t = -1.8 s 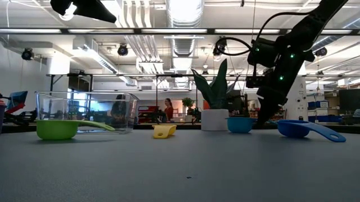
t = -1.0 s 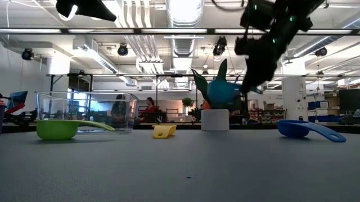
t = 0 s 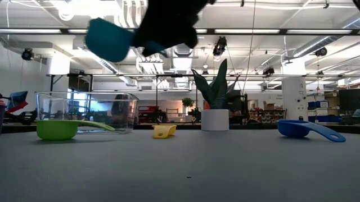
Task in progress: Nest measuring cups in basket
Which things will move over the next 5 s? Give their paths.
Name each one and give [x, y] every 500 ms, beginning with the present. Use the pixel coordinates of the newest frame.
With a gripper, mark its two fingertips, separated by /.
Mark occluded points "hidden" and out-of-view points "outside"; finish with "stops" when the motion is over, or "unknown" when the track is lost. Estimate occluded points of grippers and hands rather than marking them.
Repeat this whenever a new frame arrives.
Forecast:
teal measuring cup: [115, 41] [58, 57] [11, 73] [4, 86] [4, 98] [4, 104] stops
right gripper: [132, 45]/[144, 55] [71, 64]/[90, 71] [18, 80]/[43, 84] [0, 88]/[24, 91] [0, 90]/[22, 92] [16, 81]/[38, 82] [68, 84]/[79, 85] [99, 97]/[104, 98] [76, 92]/[80, 94] [52, 91]/[55, 93] [42, 95]/[45, 98]

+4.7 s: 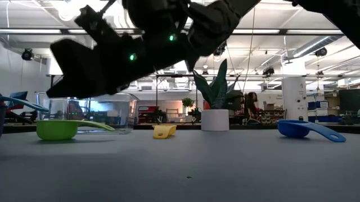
teal measuring cup: [4, 104] [4, 103] [4, 103] [3, 103] [3, 103] [3, 103] [3, 103] [2, 102] [1, 102] [5, 104] [16, 111]
purple measuring cup with red and orange cups nested inside: [2, 118] [2, 119] [3, 119] [3, 119] [2, 119] [2, 118] [2, 118] [2, 118] [2, 118] [7, 120] [20, 123]
right gripper: [47, 94]/[50, 96] [38, 96]/[42, 99] [30, 98]/[33, 102] [20, 98]/[24, 103] [11, 95]/[15, 99] [17, 96]/[21, 100] [15, 97]/[19, 100] [6, 96]/[8, 100] [5, 97]/[9, 100] [10, 99]/[13, 103] [0, 102]/[0, 105]

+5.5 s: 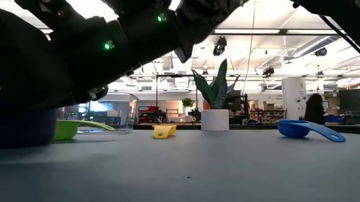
right gripper: [0, 103]/[0, 106] [0, 97]/[0, 100] [49, 88]/[53, 92] [123, 83]/[128, 86] [204, 78]/[207, 80] [268, 86]/[272, 88] [295, 104]/[307, 103] [301, 119]/[318, 115] [287, 112]/[300, 109] [222, 78]/[225, 79] [143, 76]/[147, 79]

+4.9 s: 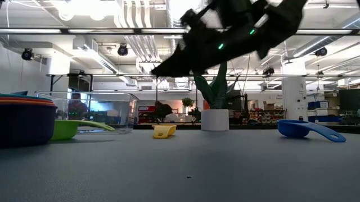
green measuring cup: [62, 129] [62, 129] [63, 129] [65, 128] [64, 129] [62, 129] [61, 120] [66, 90] [65, 48] [53, 33] [35, 56]
right gripper: [151, 71]/[155, 75] [111, 92]/[114, 96] [79, 113]/[82, 115] [80, 124]/[83, 122] [77, 124]/[81, 121] [79, 137]/[84, 123] [82, 130]/[85, 118] [92, 96]/[87, 94] [79, 49]/[92, 59] [56, 33]/[74, 48] [42, 61]/[62, 72]

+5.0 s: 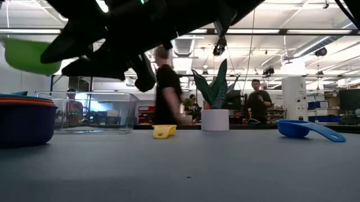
green measuring cup: [35, 56] [28, 76] [21, 104] [21, 104] [21, 104] [21, 104] [21, 104] [21, 104] [19, 103] [19, 103] [16, 102]
right gripper: [42, 61]/[62, 72] [35, 81]/[57, 90] [32, 80]/[61, 91] [69, 59]/[87, 68] [76, 69]/[84, 74] [78, 92]/[83, 95] [71, 103]/[76, 106] [57, 99]/[62, 102] [37, 89]/[42, 94] [55, 83]/[60, 86] [37, 83]/[41, 87]

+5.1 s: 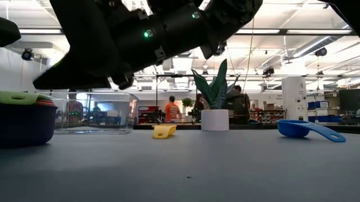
right gripper: [33, 84]/[37, 88] [30, 91]/[34, 95] [26, 99]/[31, 103] [0, 98]/[0, 102] [0, 83]/[0, 87] [76, 81]/[80, 83] [145, 79]/[148, 80] [190, 79]/[193, 80] [235, 79]/[238, 80] [276, 91]/[282, 92] [291, 103]/[307, 104]

